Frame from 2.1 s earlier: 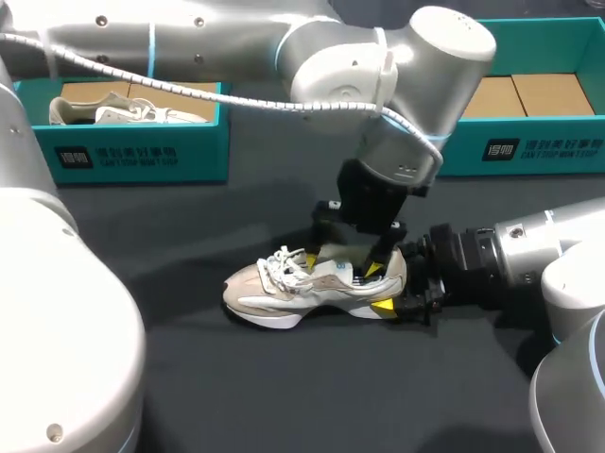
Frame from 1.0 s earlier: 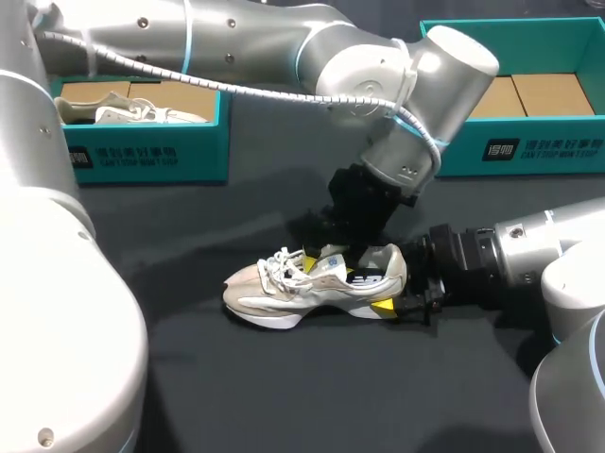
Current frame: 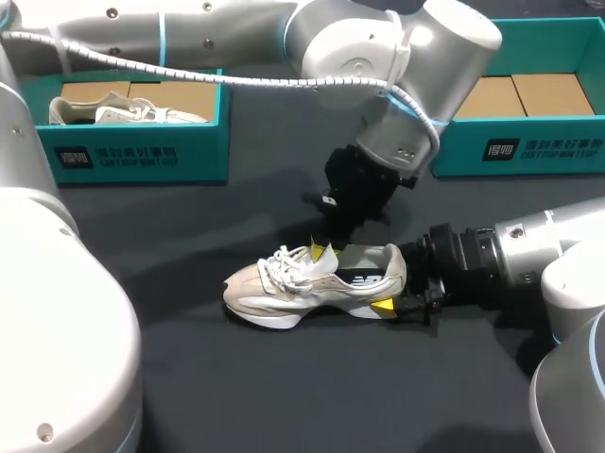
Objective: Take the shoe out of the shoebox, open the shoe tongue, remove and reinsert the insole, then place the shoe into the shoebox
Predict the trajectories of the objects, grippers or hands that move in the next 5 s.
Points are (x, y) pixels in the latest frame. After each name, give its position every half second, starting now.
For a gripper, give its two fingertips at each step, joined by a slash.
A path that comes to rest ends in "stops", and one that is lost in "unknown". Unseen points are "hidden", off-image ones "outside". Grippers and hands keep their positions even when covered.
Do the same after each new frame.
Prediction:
robot's left gripper: (316, 258)/(319, 259) (292, 251)/(294, 252) (254, 259)/(256, 259) (238, 271)/(240, 271) (215, 272)/(236, 273) (215, 273)/(238, 276) (232, 245)/(257, 249) (243, 215)/(267, 223) (264, 192)/(281, 207) (306, 190)/(306, 191) (323, 207)/(323, 207)

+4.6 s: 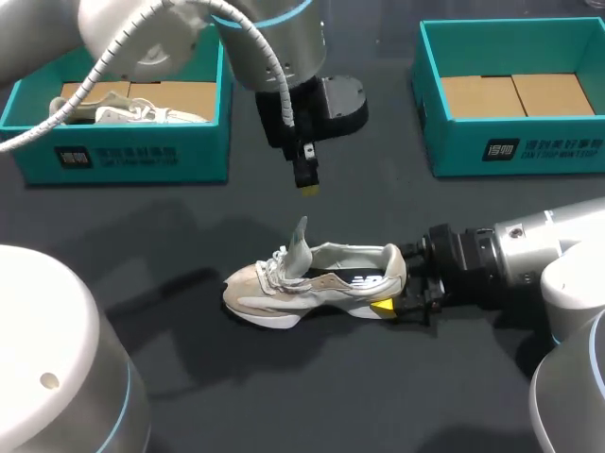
robot's left gripper: (311, 192)/(311, 192) (329, 218)/(329, 218) (339, 243)/(339, 243) (352, 252)/(352, 252) (350, 257)/(350, 257) (345, 279)/(345, 279) (332, 292)/(332, 292) (334, 289)/(335, 301) (339, 286)/(341, 302) (340, 279)/(341, 284) (334, 279)/(335, 281)

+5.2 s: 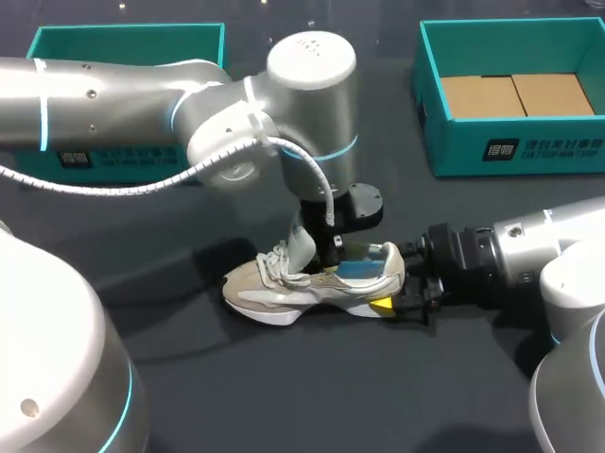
blue and black insole: (313, 280) (313, 275) (313, 270) (323, 269) (331, 268) (332, 269) (332, 269) (332, 269) (333, 266) (353, 256) (373, 236)
robot's left gripper: (330, 269)/(330, 271) (326, 261)/(326, 263) (326, 254)/(327, 256) (350, 258)/(350, 259) (351, 241)/(356, 263) (352, 243)/(360, 274) (360, 252)/(367, 277) (360, 252)/(366, 276) (366, 257)/(367, 261) (385, 249)/(385, 252) (408, 229)/(409, 231)

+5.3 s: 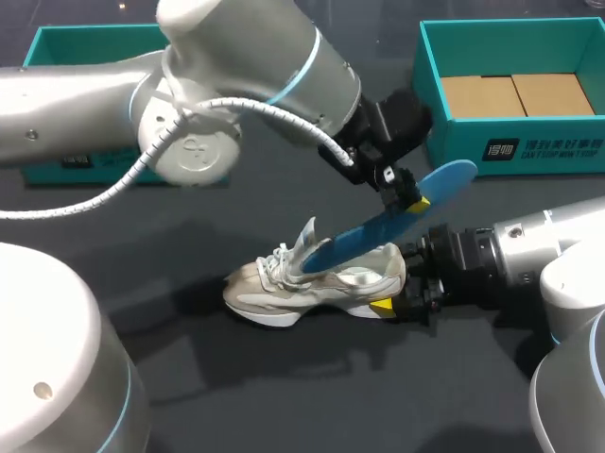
blue and black insole: (385, 223) (381, 211) (369, 179) (356, 142) (339, 99) (317, 85) (281, 106) (274, 129) (276, 149) stops
robot's left gripper: (422, 205)/(423, 207) (413, 199)/(413, 202) (414, 139)/(415, 141) (379, 119)/(380, 121) (351, 68)/(351, 69) (324, 34)/(324, 36) (282, 59)/(281, 60) (283, 101)/(282, 102) (281, 115)/(280, 117) stops
robot's right gripper: (372, 307)/(369, 270) (372, 307)/(369, 270) (372, 307)/(369, 270) (372, 307)/(369, 270) (372, 307)/(369, 270) (372, 307)/(369, 270) (372, 307)/(369, 270) (372, 307)/(369, 270) (372, 307)/(369, 270) (384, 309)/(380, 268) (411, 306)/(404, 265)

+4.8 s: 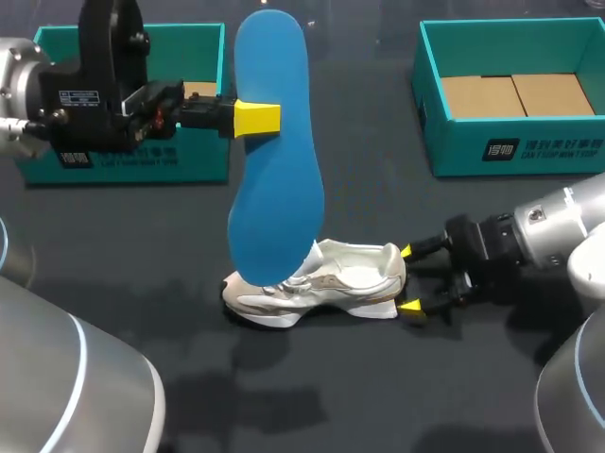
robot's right gripper: (401, 311)/(396, 269) (416, 293)/(411, 253) (416, 290)/(413, 249) (401, 282)/(405, 242) (399, 281)/(401, 239) (379, 270)/(383, 227) (358, 260)/(359, 216) (360, 258)/(362, 215) (355, 275)/(356, 233) (349, 273)/(352, 232) (344, 266)/(346, 242)

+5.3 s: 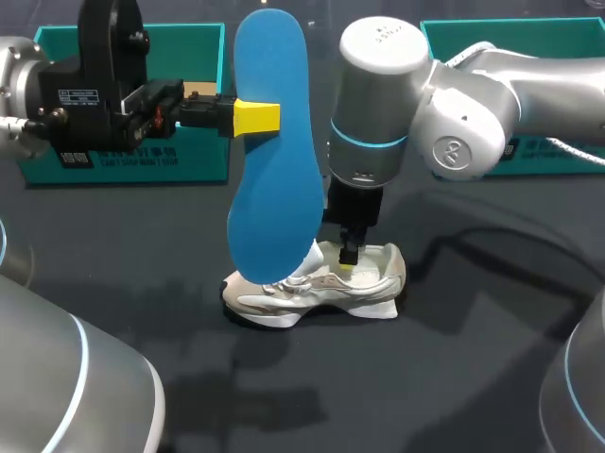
beige and white sneaker: (315, 283) (311, 286) (308, 280) (315, 275) (322, 271) (330, 267) (337, 263) (336, 267) stops
robot's right gripper: (345, 270)/(347, 253) (345, 266)/(345, 263) (342, 265)/(344, 263) (345, 268)/(347, 266) (355, 280)/(357, 279) (364, 281)/(366, 281) (361, 281)/(364, 281) (358, 282)/(361, 282) (350, 281)/(364, 282) (346, 256)/(388, 262) (358, 237)/(399, 247)

